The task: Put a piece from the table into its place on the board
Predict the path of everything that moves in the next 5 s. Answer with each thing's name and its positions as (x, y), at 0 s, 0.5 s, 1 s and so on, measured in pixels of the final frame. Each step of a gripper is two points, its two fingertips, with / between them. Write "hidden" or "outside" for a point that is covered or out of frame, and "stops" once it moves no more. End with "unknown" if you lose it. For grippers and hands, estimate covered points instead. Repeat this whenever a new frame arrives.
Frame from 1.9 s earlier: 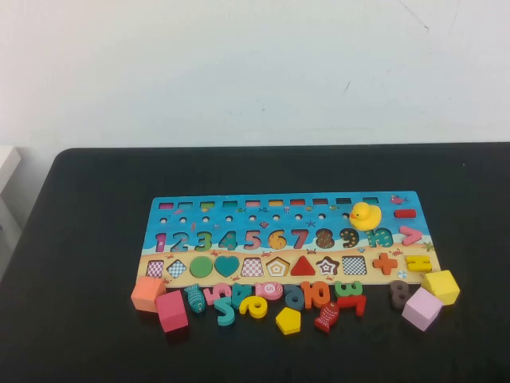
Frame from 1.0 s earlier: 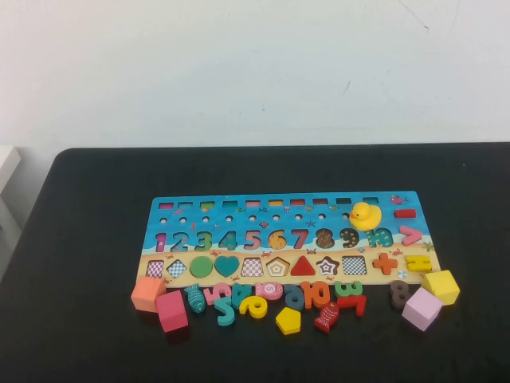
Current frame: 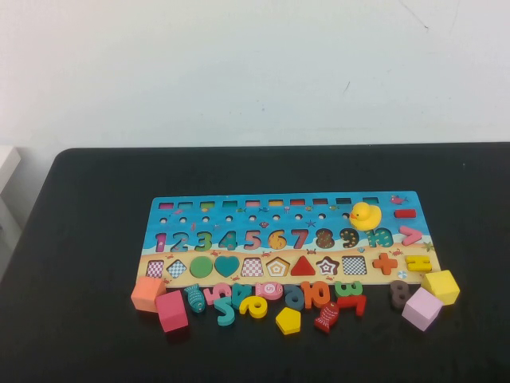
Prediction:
robot's left gripper: outside outside outside outside outside outside (63, 273)/(63, 273) (206, 301)/(206, 301) (297, 298)/(297, 299) (288, 325)/(321, 352) (281, 309)/(316, 331)

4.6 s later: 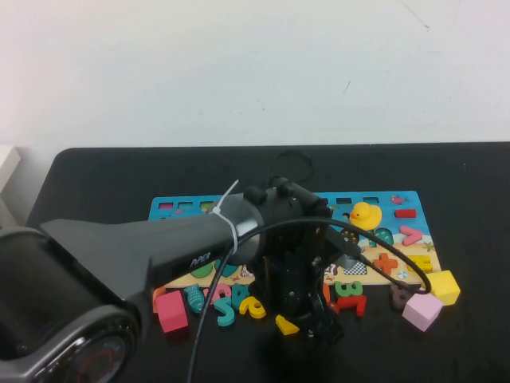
yellow pentagon piece: (288, 321) (288, 321) (288, 321) (287, 320) (286, 320) (286, 320) (284, 319) (274, 301) (276, 275) (273, 255) (284, 259)
robot's left gripper: (289, 322)/(323, 348) (283, 307)/(318, 329) (283, 312)/(317, 333) (283, 314)/(307, 331) (292, 314)/(315, 332) (290, 318)/(312, 336) (291, 319)/(309, 334) (282, 309)/(299, 325) (285, 273)/(302, 289) (281, 255)/(300, 265) (292, 259)/(311, 269)

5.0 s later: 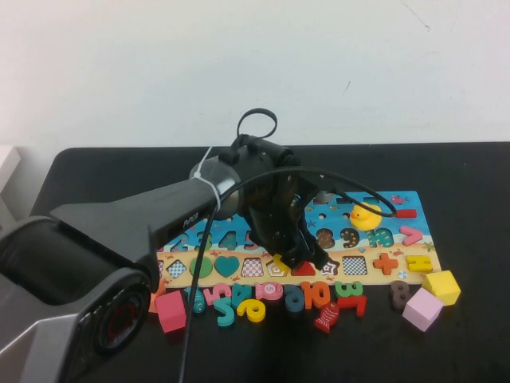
yellow pentagon piece: (284, 259) (282, 260) (279, 261) (276, 263) (280, 263) (280, 263) (280, 263) (278, 265) stops
robot's left gripper: (292, 259)/(311, 269) (290, 262)/(306, 275) (284, 258)/(298, 273) (285, 259)/(298, 275) (291, 254)/(310, 275) (283, 257)/(299, 278) (297, 236)/(299, 237) (306, 259)/(306, 259) (306, 263)/(306, 263) (285, 171)/(285, 171) (206, 238)/(206, 238)

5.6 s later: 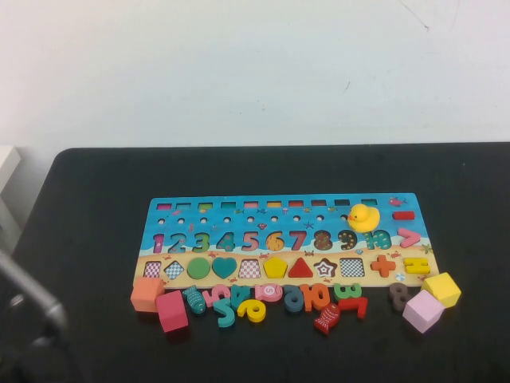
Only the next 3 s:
robot's left gripper: (66, 379)/(66, 380) (1, 377)/(1, 377) outside outside stops

